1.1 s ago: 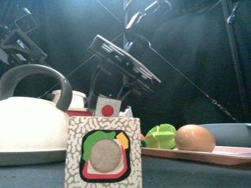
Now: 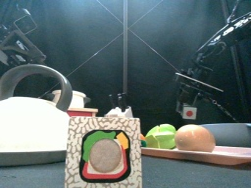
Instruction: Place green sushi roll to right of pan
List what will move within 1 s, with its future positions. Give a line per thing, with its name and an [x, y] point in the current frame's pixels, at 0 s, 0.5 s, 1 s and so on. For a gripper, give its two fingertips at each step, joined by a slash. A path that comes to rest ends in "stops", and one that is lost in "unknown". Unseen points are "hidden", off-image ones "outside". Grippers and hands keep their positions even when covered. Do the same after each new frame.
sushi block with red dot: [189, 113] [200, 124] hidden
right gripper: [180, 114]/[195, 111] [190, 127]/[206, 128] [186, 135]/[202, 136]

